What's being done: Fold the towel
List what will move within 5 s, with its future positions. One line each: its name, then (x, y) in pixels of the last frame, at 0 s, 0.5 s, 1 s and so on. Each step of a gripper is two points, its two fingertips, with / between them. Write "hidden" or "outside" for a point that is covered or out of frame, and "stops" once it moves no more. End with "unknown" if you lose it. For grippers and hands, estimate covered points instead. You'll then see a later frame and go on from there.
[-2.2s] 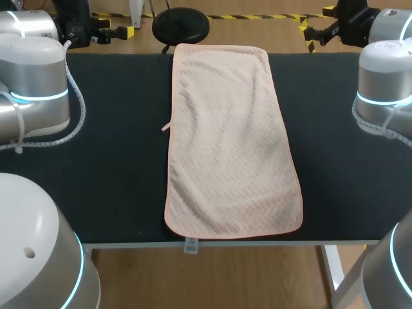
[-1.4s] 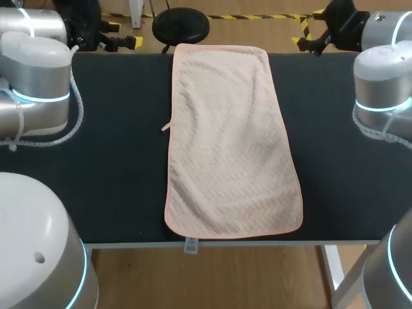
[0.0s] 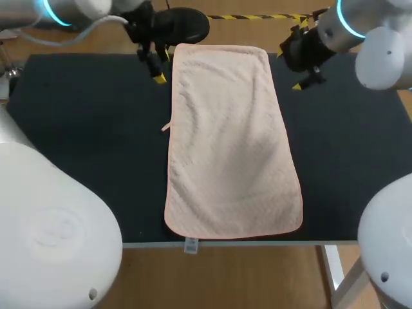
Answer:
robot's left gripper: (168, 63)/(165, 82) (181, 75)/(178, 94) (194, 90)/(191, 108) (195, 98)/(195, 116) (194, 106)/(194, 124) (191, 110)/(191, 128) (192, 113)/(192, 128) (194, 114)/(195, 130) (196, 117)/(196, 124) (194, 113)/(194, 113) (188, 107)/(188, 108)
robot's right gripper: (292, 88)/(278, 61) (284, 103)/(275, 78) (283, 112)/(276, 90) (281, 116)/(275, 96) (278, 120)/(273, 102) (274, 122)/(270, 105) (274, 125)/(270, 108) (275, 125)/(270, 108) (274, 121)/(271, 111) (273, 108)/(273, 108) (276, 114)/(273, 107)

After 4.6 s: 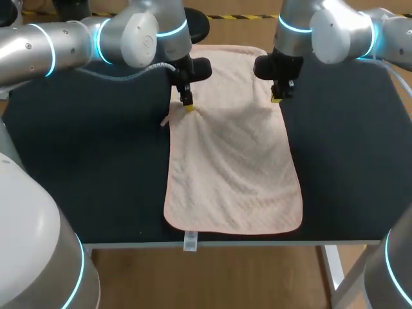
pink towel: (230, 141) (230, 141) (230, 141) (230, 139) (230, 135) (230, 120) (228, 82) (225, 51) (221, 69) (218, 91) (218, 117)
robot's left gripper: (193, 110)/(193, 110) (188, 107)/(188, 107) (189, 106)/(189, 106) (190, 105)/(190, 106) (191, 99)/(191, 99) (187, 68)/(187, 68) (179, 13)/(179, 13) outside (179, 18)/(179, 18) (172, 67)/(172, 67) (174, 92)/(174, 93)
robot's right gripper: (273, 105)/(273, 105) (276, 118)/(273, 108) (273, 124)/(268, 106) (274, 121)/(273, 116) (272, 102)/(272, 101) (280, 66)/(280, 66) (287, 12)/(287, 12) outside (283, 22)/(282, 21) (285, 60)/(285, 60) (280, 85)/(279, 85)

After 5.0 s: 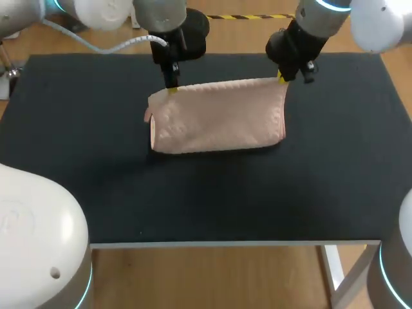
pink towel: (218, 117) (214, 124) (214, 127) stops
robot's left gripper: (174, 92)/(174, 93) (170, 98)/(170, 98) (175, 97)/(176, 103) (168, 74)/(164, 88) (148, 70)/(142, 87) (142, 74)/(139, 96) stops
robot's right gripper: (280, 85)/(279, 85) (268, 97)/(267, 97) (269, 100)/(265, 91) (276, 95)/(269, 73) (281, 91)/(272, 68) (286, 93)/(270, 70) (286, 89)/(274, 66) (295, 89)/(292, 68) (293, 81)/(296, 69) (277, 102)/(283, 100) (278, 107)/(285, 119)

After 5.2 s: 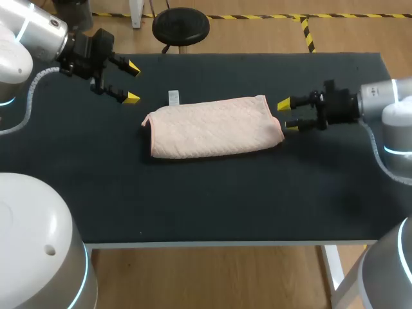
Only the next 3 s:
pink towel: (214, 128) (214, 128) (214, 128) (214, 128) (213, 128) (198, 126) (184, 128)
robot's right gripper: (276, 109)/(283, 125) (274, 106)/(284, 126) (267, 110)/(278, 128) (255, 112)/(265, 130) (252, 115)/(257, 123) (219, 115)/(219, 115) (175, 122)/(176, 123)

